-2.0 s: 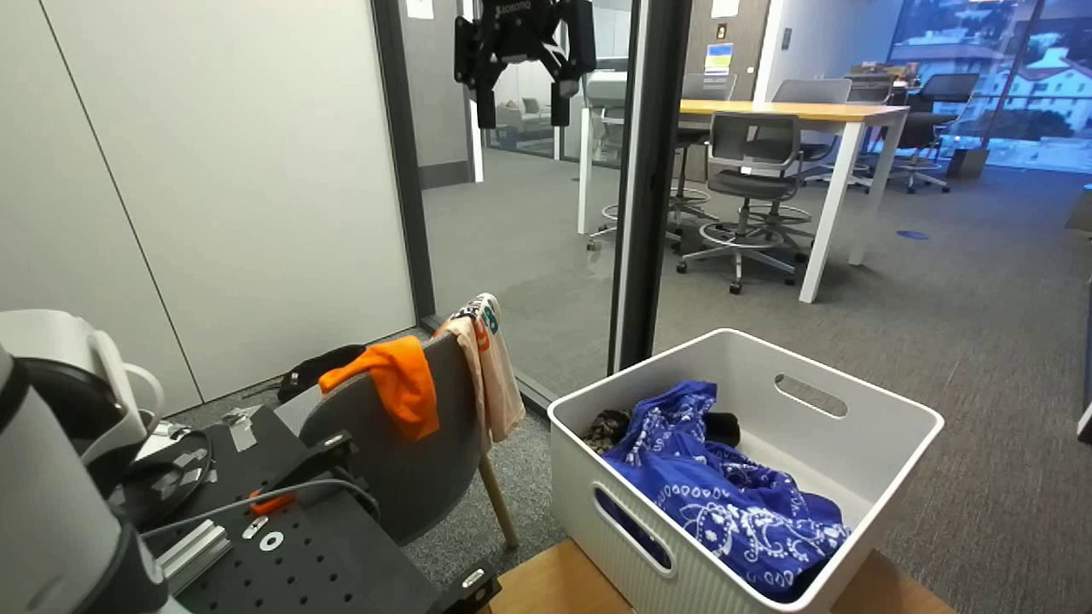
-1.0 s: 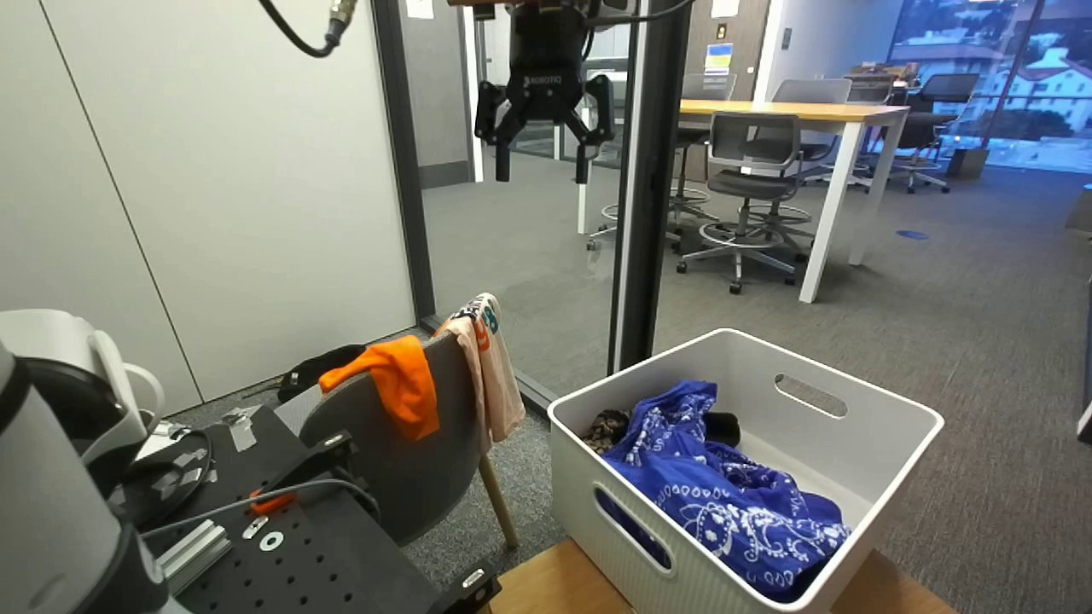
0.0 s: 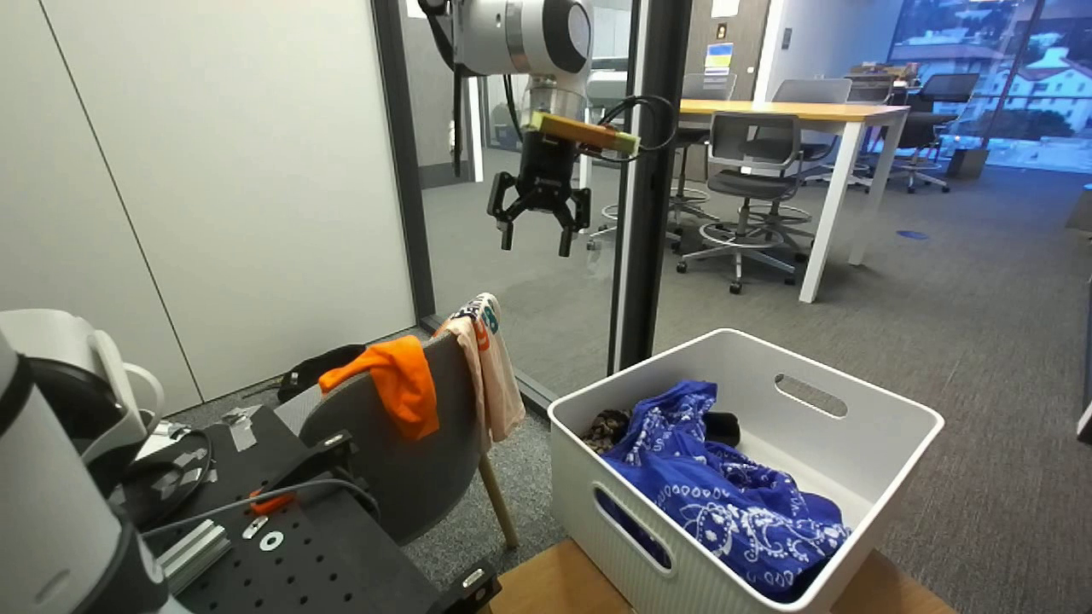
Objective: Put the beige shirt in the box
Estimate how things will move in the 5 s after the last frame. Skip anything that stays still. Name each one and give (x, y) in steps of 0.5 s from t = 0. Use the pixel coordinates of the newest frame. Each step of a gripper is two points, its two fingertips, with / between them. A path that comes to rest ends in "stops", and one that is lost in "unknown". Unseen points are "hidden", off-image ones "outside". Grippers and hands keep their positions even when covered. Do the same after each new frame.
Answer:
gripper: (563, 257)/(509, 252) (533, 272)/(494, 272) (497, 274)/(464, 276) (468, 288)/(434, 289) (455, 312)/(422, 314) (441, 313)/(414, 319) (461, 322)/(440, 331) (463, 325)/(443, 334) (463, 325)/(444, 334) (462, 329)/(447, 337) (458, 335)/(453, 338)

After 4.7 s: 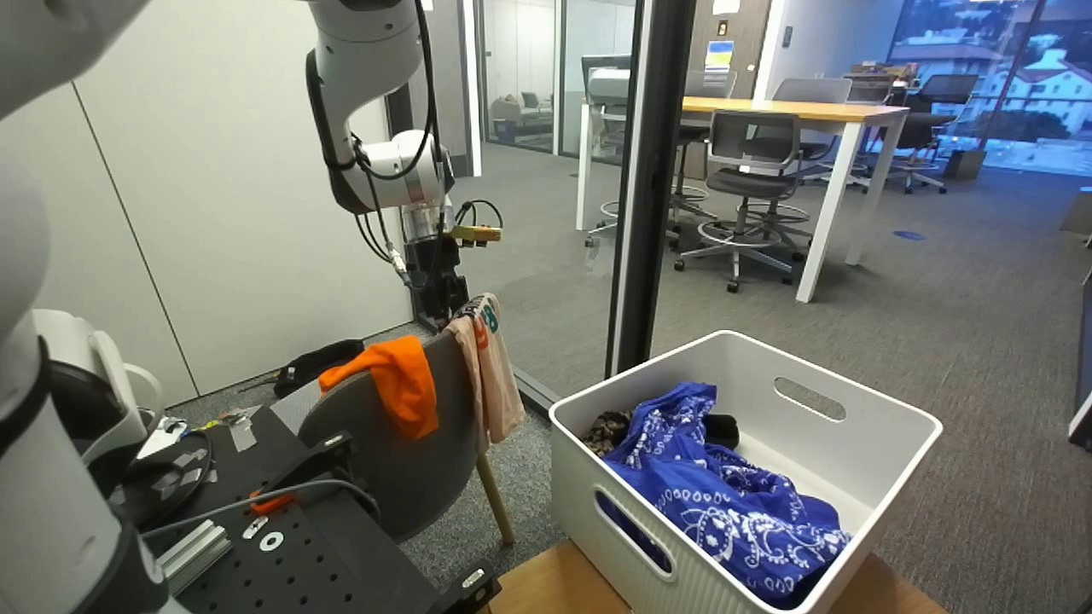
beige printed shirt: (488, 365) (488, 368) (488, 368) (508, 357) (567, 325) (626, 292) (688, 241) (744, 283) (776, 348) (785, 387) (787, 399)
gripper: (461, 331)/(449, 338) (457, 336)/(454, 338) (458, 336)/(455, 338) (461, 332)/(459, 333) (479, 309)/(476, 309) (601, 248)/(597, 248) (700, 164)/(693, 165) (745, 189)/(735, 191) (784, 268)/(772, 270) (796, 317)/(784, 318) (794, 330)/(782, 331)

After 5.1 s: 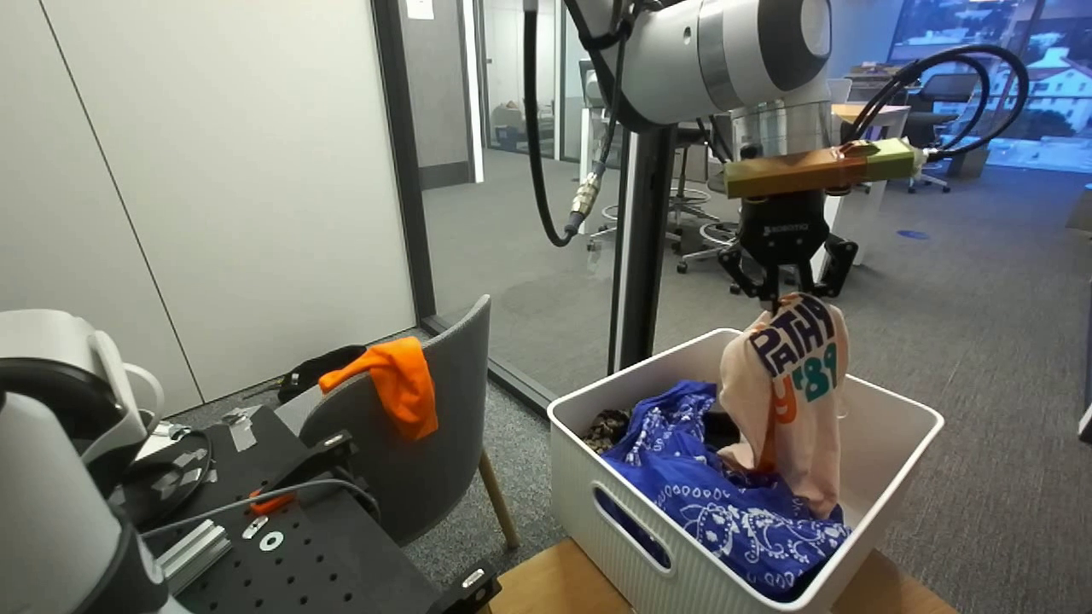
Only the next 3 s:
beige printed shirt: (787, 401) (781, 424) (776, 447) (771, 466) stops
gripper: (793, 331)/(781, 331) (813, 326)/(750, 326) (821, 326)/(734, 324) (739, 291)/(661, 283) (620, 197)/(551, 196) (494, 104)/(432, 117) (416, 61)/(348, 69)

